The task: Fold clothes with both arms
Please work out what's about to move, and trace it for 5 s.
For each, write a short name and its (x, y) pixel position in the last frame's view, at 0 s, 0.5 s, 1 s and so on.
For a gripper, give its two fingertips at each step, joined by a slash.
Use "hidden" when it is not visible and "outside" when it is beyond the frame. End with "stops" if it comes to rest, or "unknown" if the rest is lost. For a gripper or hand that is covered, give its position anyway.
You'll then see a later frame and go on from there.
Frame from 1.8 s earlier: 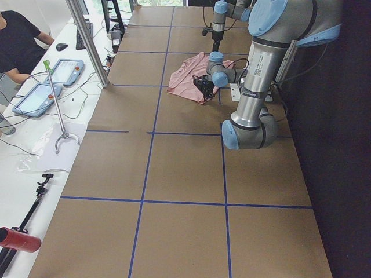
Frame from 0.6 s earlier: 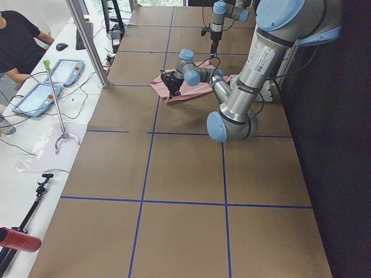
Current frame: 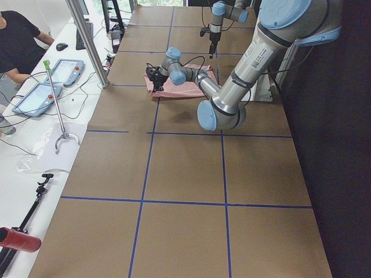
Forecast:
pink shirt: (181, 82) (176, 83) (174, 84) (173, 85) stops
robot's left gripper: (154, 93)/(154, 92) (144, 94)/(144, 94) (139, 97)/(139, 97) (136, 101)/(135, 93) (148, 96)/(145, 85) (178, 95)/(173, 84) (206, 101)/(197, 92) (214, 102)/(206, 94) (212, 103)/(205, 96) stops
robot's right gripper: (210, 59)/(213, 53) (209, 59)/(212, 53) (207, 58)/(210, 53) (206, 59)/(209, 54) (202, 63)/(206, 57) (200, 64)/(204, 59) stops

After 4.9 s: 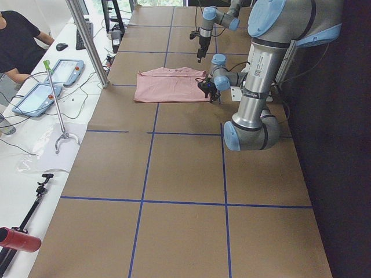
robot's right gripper: (198, 63)/(203, 58) (198, 63)/(202, 58) (198, 64)/(203, 59) (194, 72)/(200, 67) (194, 74)/(200, 69) (195, 75)/(201, 69) (195, 75)/(202, 69) (197, 75)/(203, 70) (199, 75)/(201, 73) stops

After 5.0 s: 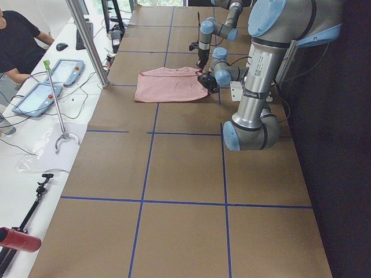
pink shirt: (172, 85) (175, 86) (179, 86) (182, 86) (179, 86) (174, 87) (170, 87) (167, 88) (165, 89) stops
robot's left gripper: (208, 95)/(208, 95) (212, 90)/(212, 90) (221, 84)/(221, 84) (214, 82)/(214, 82) (189, 83)/(189, 82) (180, 88)/(180, 88) (155, 95)/(155, 94) (147, 100)/(145, 94) (149, 100)/(145, 89) (153, 98)/(151, 86) (155, 108)/(156, 95)
robot's right gripper: (200, 72)/(200, 72) (204, 71)/(205, 71) (216, 68)/(216, 67) (207, 65)/(208, 65) (189, 64)/(190, 63) (178, 67)/(178, 67) (161, 68)/(162, 68) (147, 66)/(152, 65) (144, 65)/(153, 62) (144, 52)/(150, 49) (155, 26)/(158, 23)

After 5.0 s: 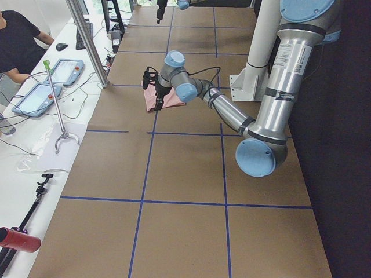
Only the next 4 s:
robot's left gripper: (155, 110)/(156, 96) (155, 142)/(161, 127) (157, 171)/(167, 154) (159, 192)/(168, 173) (154, 201)/(164, 182) (159, 203)/(167, 183) (162, 203)/(169, 184) (163, 204)/(169, 184) (165, 205)/(168, 185)
robot's right gripper: (157, 25)/(159, 22) (179, 14)/(179, 10) (190, 6)/(189, 2) outside (186, 2)/outside (184, 3)/outside stops

